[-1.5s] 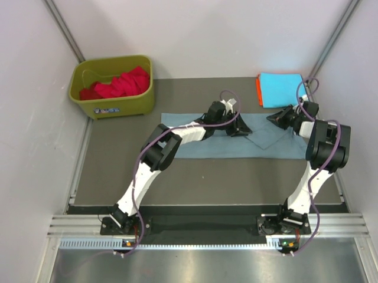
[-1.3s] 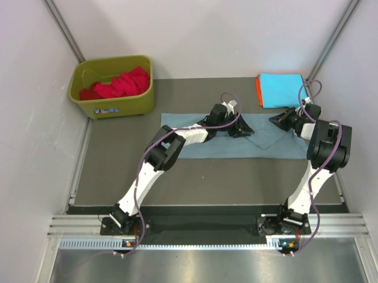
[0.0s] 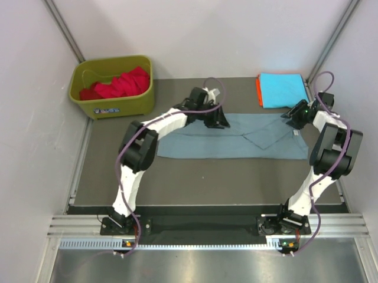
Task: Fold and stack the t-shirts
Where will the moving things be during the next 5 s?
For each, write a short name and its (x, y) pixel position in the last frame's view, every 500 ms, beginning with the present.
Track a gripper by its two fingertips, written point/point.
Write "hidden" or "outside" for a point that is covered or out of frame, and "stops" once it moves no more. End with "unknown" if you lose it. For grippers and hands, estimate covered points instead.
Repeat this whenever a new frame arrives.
grey-blue t-shirt: (232, 136) (232, 136) (232, 136) (232, 136) (232, 136) (232, 136) (232, 136) (232, 136) (231, 136) (217, 149) (214, 150)
robot's left gripper: (224, 127)/(229, 126) (182, 129)/(185, 128) (170, 138)/(173, 137) (165, 138)/(169, 137) (154, 141)/(161, 139) (156, 157)/(162, 152) (158, 155)/(162, 149) (157, 160)/(162, 154) (159, 157)/(159, 157) (151, 184)/(151, 184) (140, 187)/(145, 178)
robot's right gripper: (282, 117)/(287, 123) (235, 120)/(239, 123) (210, 139)/(213, 141) (210, 143)/(214, 146) (212, 146)/(219, 150) (219, 144)/(228, 148) (235, 150)/(244, 155) (240, 149)/(249, 154) (246, 147)/(255, 154) (260, 145)/(270, 153) (272, 144)/(281, 154)

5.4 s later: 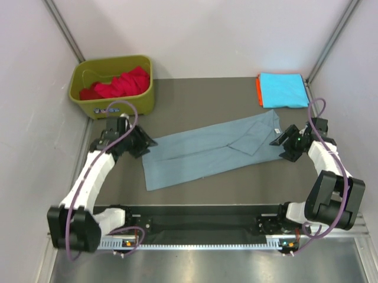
grey-blue t-shirt: (213, 151) (213, 151) (213, 151) (212, 151) (207, 152) (190, 155) (186, 155) (184, 154) (187, 150) (195, 142) (199, 138)
robot's left gripper: (150, 150)/(157, 144) (147, 131)/(157, 128) (138, 139)/(149, 139) (140, 143)/(148, 143) (139, 144)/(139, 144) (114, 158)/(114, 158) (109, 158)/(116, 153) (117, 148)/(127, 141) (139, 140)/(153, 133) (156, 137)/(172, 131) (158, 143)/(173, 141)
robot's right gripper: (272, 144)/(280, 154) (269, 145)/(277, 155) (266, 146)/(274, 157) (265, 147)/(274, 157) (267, 145)/(276, 156) (267, 146)/(275, 156) (259, 144)/(263, 149) (257, 144)/(259, 147) (255, 124)/(255, 125) (252, 96)/(252, 96) (246, 86)/(251, 88)

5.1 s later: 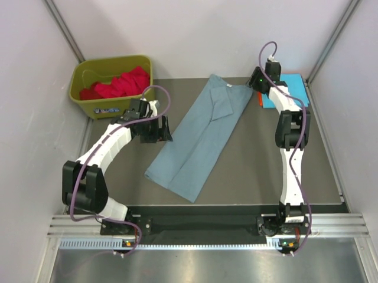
grey-blue t-shirt: (199, 138) (199, 138) (199, 138) (199, 138) (199, 138) (199, 138) (201, 139) (208, 142) (211, 144) stops
robot's left gripper: (157, 142)/(172, 140) (152, 149)/(166, 147) (153, 151)/(167, 146) (153, 153)/(167, 149) (153, 154)/(167, 150) (152, 154)/(166, 150) (151, 155)/(165, 151) (157, 178)/(172, 173) (166, 194)/(176, 191) (169, 195)/(176, 192) (175, 198)/(175, 198)
robot's right gripper: (246, 84)/(254, 88) (247, 110)/(259, 115) (201, 186)/(208, 189) (186, 197)/(190, 200) (190, 197)/(195, 200) (190, 198)/(194, 202) (200, 201)/(200, 201) (222, 206)/(222, 206) (230, 208)/(230, 208) (232, 209)/(232, 209) (233, 209)/(233, 209)

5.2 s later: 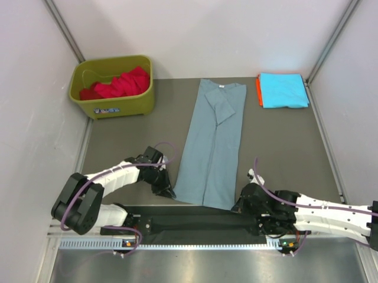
grey-blue t-shirt: (211, 144) (214, 131) (215, 122) (215, 120) stops
robot's left gripper: (175, 197)/(175, 197) (189, 161)/(189, 161) (191, 126)/(191, 126) (195, 119)/(195, 119) (195, 116)/(195, 116) (194, 119)/(194, 118) (182, 109)/(187, 107) (196, 137)/(200, 135) (186, 139)/(193, 137) (179, 150)/(187, 147) (184, 149)/(185, 149)
robot's right gripper: (233, 208)/(233, 208) (234, 166)/(234, 166) (241, 139)/(241, 139) (240, 130)/(240, 130) (241, 125)/(242, 125) (242, 127)/(242, 127) (244, 115)/(251, 118) (224, 144)/(227, 146) (234, 152)/(242, 155) (232, 160)/(239, 163) (234, 160)/(236, 161)

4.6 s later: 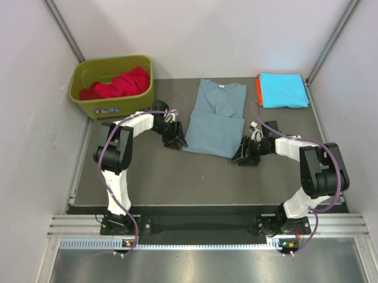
grey-blue t-shirt: (216, 119) (216, 119) (217, 125) (217, 129) stops
robot's left gripper: (180, 149)/(187, 146) (185, 151)/(185, 151) (186, 164)/(186, 164) (187, 146)/(191, 145) (198, 142)/(200, 141) (206, 145)/(209, 144) (203, 164)/(206, 162) (198, 146)/(201, 145) (193, 130)/(195, 128) (188, 126)/(191, 124) (200, 141)/(203, 139)
robot's right gripper: (232, 160)/(239, 164) (235, 159)/(236, 159) (242, 166)/(242, 167) (246, 150)/(252, 152) (235, 162)/(236, 162) (231, 157)/(233, 158) (236, 166)/(238, 167) (238, 149)/(240, 150) (236, 127)/(237, 128) (243, 119)/(245, 121) (229, 148)/(232, 150)

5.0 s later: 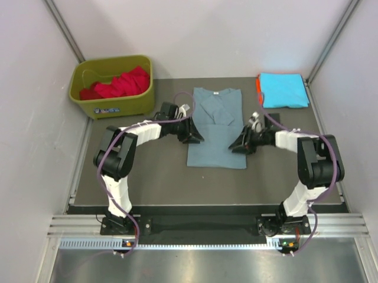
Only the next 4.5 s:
robot's left gripper: (200, 141)/(203, 139) (188, 150)/(192, 148) (195, 157)/(199, 155) (186, 165)/(191, 163) (183, 169)/(188, 162) (185, 171)/(189, 165) (186, 169)/(188, 163) (190, 167)/(192, 161) (187, 170)/(190, 163) (189, 167)/(190, 164)
robot's right gripper: (229, 148)/(232, 151) (237, 157)/(240, 160) (213, 163)/(213, 163) (236, 161)/(240, 163) (245, 167)/(252, 174) (245, 169)/(250, 176) (242, 168)/(245, 173) (243, 164)/(245, 169) stops

